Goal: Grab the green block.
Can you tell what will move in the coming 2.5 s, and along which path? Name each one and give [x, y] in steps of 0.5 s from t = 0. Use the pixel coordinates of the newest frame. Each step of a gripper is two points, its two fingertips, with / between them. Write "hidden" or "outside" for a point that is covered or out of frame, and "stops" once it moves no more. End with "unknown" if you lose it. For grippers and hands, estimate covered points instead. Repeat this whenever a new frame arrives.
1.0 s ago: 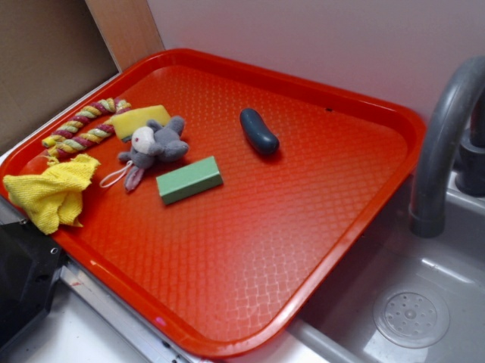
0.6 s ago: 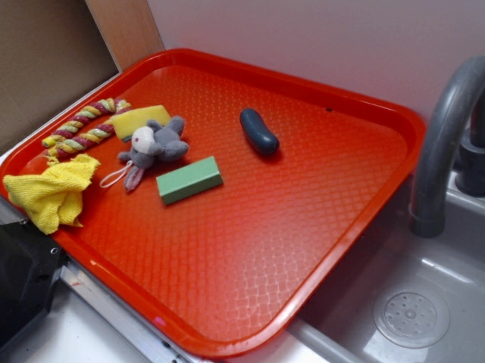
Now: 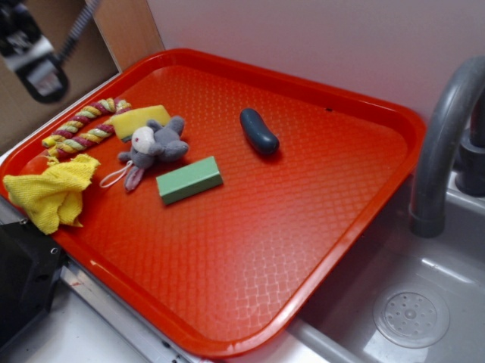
green block: [189, 180] [189, 180] [189, 180] [191, 178] [198, 168] [197, 166]
gray plush bunny: [153, 148] [153, 148] [153, 148] [152, 146] [142, 154] [142, 154]
robot's right gripper: [37, 42]/[61, 71] [124, 78]/[145, 114] [171, 122]/[185, 156] [192, 148]/[203, 182] [201, 159]/[209, 189] [199, 158]/[205, 183]

